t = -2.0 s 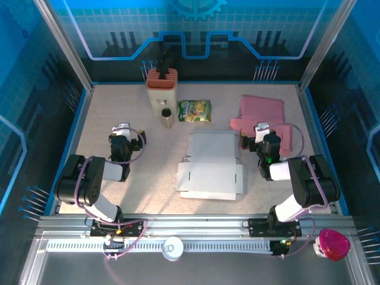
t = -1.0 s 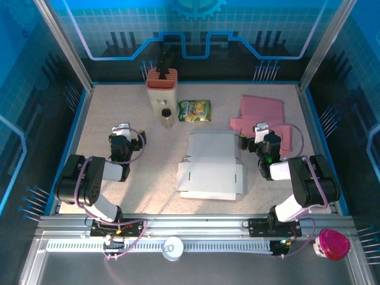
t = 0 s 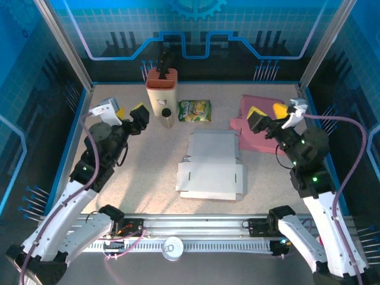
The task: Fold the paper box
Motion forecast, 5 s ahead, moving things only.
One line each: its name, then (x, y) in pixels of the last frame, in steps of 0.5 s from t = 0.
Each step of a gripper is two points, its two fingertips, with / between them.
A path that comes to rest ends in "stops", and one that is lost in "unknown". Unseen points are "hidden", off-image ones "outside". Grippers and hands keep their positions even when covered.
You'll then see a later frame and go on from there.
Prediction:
white paper box: (211, 165) (211, 165) (211, 165) (210, 164) (203, 159) (204, 159) (205, 159) (203, 156) (202, 154) (201, 146) (206, 135)
pink flat paper box: (261, 125) (261, 125) (261, 125) (260, 124) (254, 121) stops
robot's left gripper: (125, 109)/(144, 105) (172, 170)/(185, 168) (178, 174)/(191, 171) (179, 170)/(190, 166) (176, 172)/(186, 169) (179, 173)/(189, 170) (180, 173)/(190, 170) (180, 173)/(190, 170) (180, 172)/(190, 168) (178, 169)/(191, 165) (172, 167)/(187, 162)
robot's right gripper: (253, 107)/(273, 105) (229, 152)/(243, 155) (230, 171)/(243, 176) (226, 169)/(238, 175) (220, 150)/(231, 155) (216, 181)/(228, 186) (215, 181)/(224, 191) (213, 173)/(219, 180) (217, 171)/(219, 175) (217, 160)/(217, 160) (218, 152)/(218, 152)

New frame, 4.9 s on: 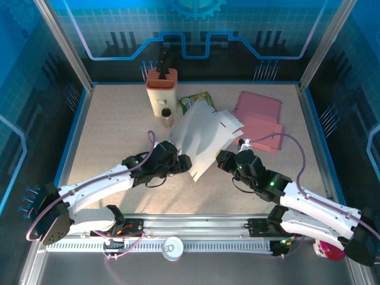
white paper box: (204, 136) (215, 132) (230, 128) (227, 130) (212, 134) (205, 137) (206, 140) (206, 142) (206, 141) (206, 142) (207, 144)
robot's left gripper: (173, 168)/(188, 164) (174, 162)/(186, 161) (186, 159)/(199, 171) (190, 142)/(202, 151) (187, 135)/(187, 135) (173, 140)/(173, 140) (174, 145)/(175, 145) stops
robot's right gripper: (219, 153)/(219, 153) (221, 147)/(221, 147) (235, 129)/(235, 129) (234, 130)/(234, 130) (225, 118)/(228, 130) (215, 114)/(219, 129) (201, 111)/(206, 124) (197, 110)/(200, 120) (197, 114)/(199, 117) (198, 117)/(198, 118) (198, 118)/(198, 118)

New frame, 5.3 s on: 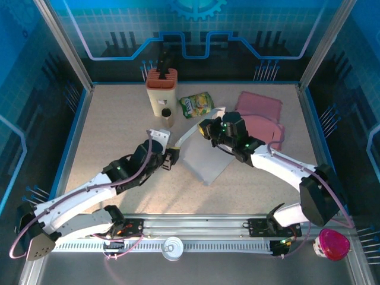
white paper box: (208, 145) (203, 148) (198, 151) (197, 151) (197, 151) (197, 151) (197, 151) (197, 151) (197, 151) (198, 151) (202, 150)
robot's left gripper: (167, 146)/(176, 149) (155, 150)/(165, 152) (149, 154)/(157, 153) (156, 152)/(163, 151) (168, 150)/(174, 146) (170, 150)/(177, 146) (167, 153)/(174, 149) (171, 151)/(175, 148) (149, 156)/(154, 154) (153, 161)/(161, 161) (163, 158)/(171, 160)
robot's right gripper: (199, 125)/(199, 125) (192, 129)/(192, 129) (189, 136)/(189, 136) (189, 136)/(189, 136) (188, 136)/(188, 136) stops

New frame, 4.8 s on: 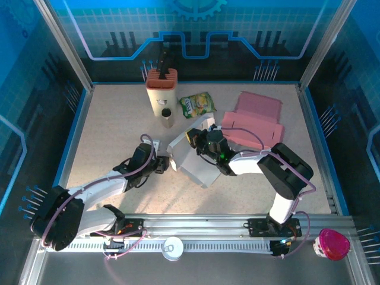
white paper box: (201, 150) (204, 151) (208, 153) (209, 155) (206, 152) (203, 151) (202, 150) (201, 149) (202, 149) (206, 152) (208, 156)
robot's left gripper: (159, 159)/(167, 160) (165, 158)/(174, 161) (168, 161)/(179, 165) (169, 162)/(180, 165) (171, 162)/(183, 166) (166, 165)/(175, 169) (155, 165)/(165, 167) (163, 157)/(172, 160) (165, 154)/(175, 158) (169, 154)/(179, 159) (173, 163)/(182, 168)
robot's right gripper: (187, 132)/(187, 132) (186, 134)/(186, 134) (190, 137)/(190, 137) (192, 138)/(192, 138) (192, 137)/(192, 137) (190, 136)/(190, 136) (189, 135)/(189, 135) (188, 134)/(188, 134) (186, 133)/(186, 133) (191, 136)/(191, 136) (191, 141)/(191, 141)

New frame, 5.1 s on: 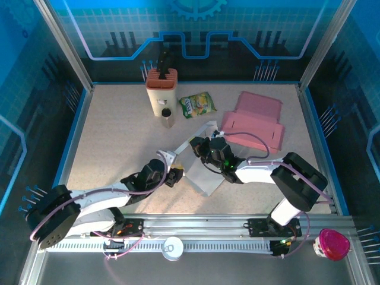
robot's left gripper: (174, 164)/(181, 169) (175, 164)/(181, 167) (175, 162)/(180, 164) (176, 160)/(181, 161) (180, 161)/(182, 162) (180, 158)/(183, 159) (178, 156)/(179, 156) (178, 153)/(181, 153) (178, 150)/(178, 150) (179, 149)/(179, 149) (180, 147)/(183, 147)
robot's right gripper: (191, 141)/(191, 141) (191, 140)/(191, 140) (192, 140)/(192, 140) (194, 139)/(194, 139) (196, 139)/(196, 139) (196, 138)/(196, 138) (196, 138)/(196, 138) (196, 138)/(196, 138) (197, 138)/(197, 138) stops

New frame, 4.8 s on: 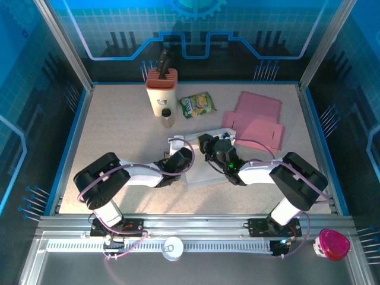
white paper box: (209, 157) (209, 157) (210, 157) (206, 155) (200, 154) (196, 150) (194, 142) (195, 139) (195, 141) (193, 142) (191, 142)
robot's left gripper: (180, 148)/(180, 148) (180, 146)/(183, 147) (182, 146)/(182, 146) (182, 146)/(182, 146) (170, 144)/(171, 144) (170, 144)/(171, 144) (171, 133)/(171, 133) (173, 135)/(174, 135) stops
robot's right gripper: (199, 137)/(199, 137) (200, 137)/(200, 137) (201, 136)/(201, 136) (200, 136)/(202, 144) (229, 126)/(234, 133) (235, 127)/(238, 129) (228, 125)/(230, 125) (226, 123)/(227, 122) (232, 117)/(234, 116) (227, 120)/(228, 119) (222, 123)/(223, 121)

